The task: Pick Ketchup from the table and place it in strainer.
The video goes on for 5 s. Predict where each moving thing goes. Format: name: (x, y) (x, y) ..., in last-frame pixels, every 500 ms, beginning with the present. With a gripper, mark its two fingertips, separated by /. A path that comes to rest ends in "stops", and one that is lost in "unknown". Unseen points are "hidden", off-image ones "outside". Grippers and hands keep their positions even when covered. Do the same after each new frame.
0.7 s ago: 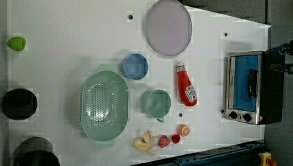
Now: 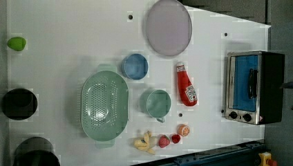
red ketchup bottle: (186, 87) (186, 87) (186, 87) (186, 87) (186, 87) (188, 87) (207, 86) (227, 87) (225, 86) (191, 88) (153, 96)
robot gripper: (281, 86)/(286, 89) (229, 80)/(242, 91) (205, 86)/(219, 87) (192, 89)/(205, 89) (180, 91)/(193, 91) (178, 95)/(189, 94) (196, 96)/(205, 95) (214, 98)/(222, 97) (210, 98)/(219, 97) (175, 100)/(185, 100) (137, 107)/(147, 106)

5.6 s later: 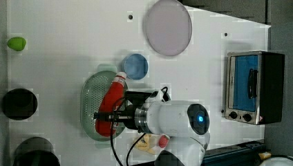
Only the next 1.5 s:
red ketchup bottle: (110, 107) (101, 106) stops
robot gripper: (94, 116)/(105, 115) (96, 113)/(110, 111) (132, 94)/(147, 98) (189, 72)/(209, 90)

